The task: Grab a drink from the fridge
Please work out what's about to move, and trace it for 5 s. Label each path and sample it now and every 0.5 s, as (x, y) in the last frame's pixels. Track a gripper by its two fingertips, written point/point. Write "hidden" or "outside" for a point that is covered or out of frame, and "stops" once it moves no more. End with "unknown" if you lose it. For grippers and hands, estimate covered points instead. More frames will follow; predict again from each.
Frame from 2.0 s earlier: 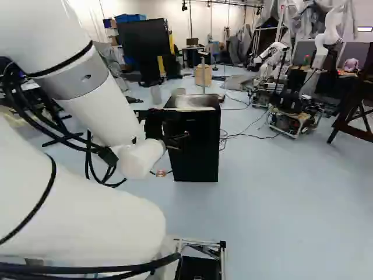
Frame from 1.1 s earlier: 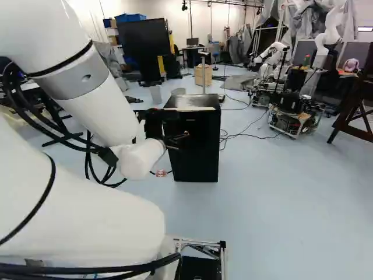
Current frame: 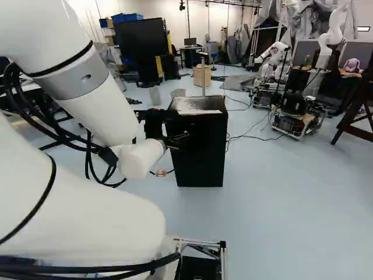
black mini fridge door: (198, 149) (201, 151) (205, 154) (208, 156) (212, 157) (215, 159) stops

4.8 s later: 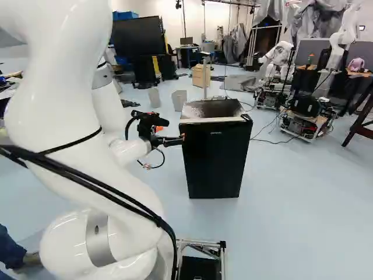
black gripper with orange fingertips: (163, 127)/(184, 134) (164, 128)/(185, 135) (166, 127)/(183, 135) (166, 124)/(181, 133) (165, 123)/(179, 133) (167, 123)/(179, 134) (170, 123)/(180, 136) (173, 123)/(182, 137) (175, 123)/(184, 137) (177, 123)/(186, 137) (179, 123)/(188, 137)

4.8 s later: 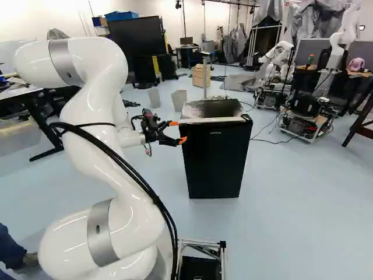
black mini fridge door: (215, 159) (215, 159) (215, 160) (215, 162) (215, 165) (216, 167) (217, 169) (218, 171) stops
black gripper with orange fingertips: (178, 123)/(187, 137) (180, 123)/(188, 137) (181, 124)/(190, 139) (182, 127)/(191, 141) (183, 132)/(193, 145) (184, 137)/(195, 150) (184, 142)/(197, 156) (186, 149)/(200, 161) (187, 151)/(201, 164) (187, 151)/(201, 163) (188, 149)/(202, 163)

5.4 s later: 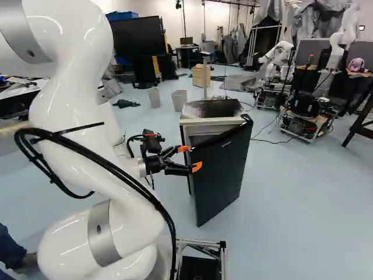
black mini fridge door: (219, 172) (220, 172) (221, 173) (222, 174) (223, 176) (225, 177) (230, 179) (235, 181) (241, 183) (247, 184) (252, 185)
black gripper with orange fingertips: (189, 147)/(202, 162) (193, 147)/(205, 162) (198, 146)/(208, 163) (203, 146)/(213, 164) (211, 146)/(218, 166) (218, 146)/(223, 167) (227, 149)/(230, 173) (238, 154)/(237, 180) (249, 158)/(244, 186) (260, 160)/(252, 188) (270, 161)/(259, 188)

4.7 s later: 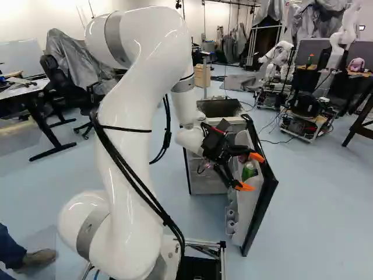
black mini fridge door: (249, 185) (254, 185) (259, 185) stops
black gripper with orange fingertips: (264, 161)/(255, 188) (274, 161)/(262, 188) (283, 160)/(269, 188) (284, 160)/(271, 188) (277, 153)/(270, 180) (265, 143)/(267, 167) (251, 134)/(263, 155) (233, 130)/(251, 146) (216, 129)/(237, 140) (204, 131)/(228, 140) (203, 137)/(225, 144)

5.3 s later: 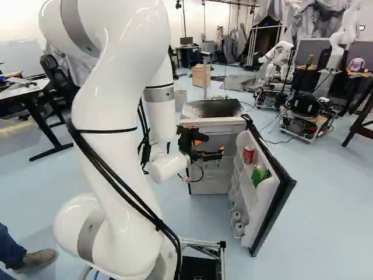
black gripper with orange fingertips: (202, 141)/(224, 147) (203, 142)/(224, 149) (203, 144)/(224, 150) (205, 143)/(224, 150) (209, 139)/(226, 149) (214, 139)/(230, 150) (220, 140)/(233, 154) (223, 142)/(233, 158) (223, 143)/(232, 160) (223, 141)/(231, 159) (224, 135)/(232, 155)

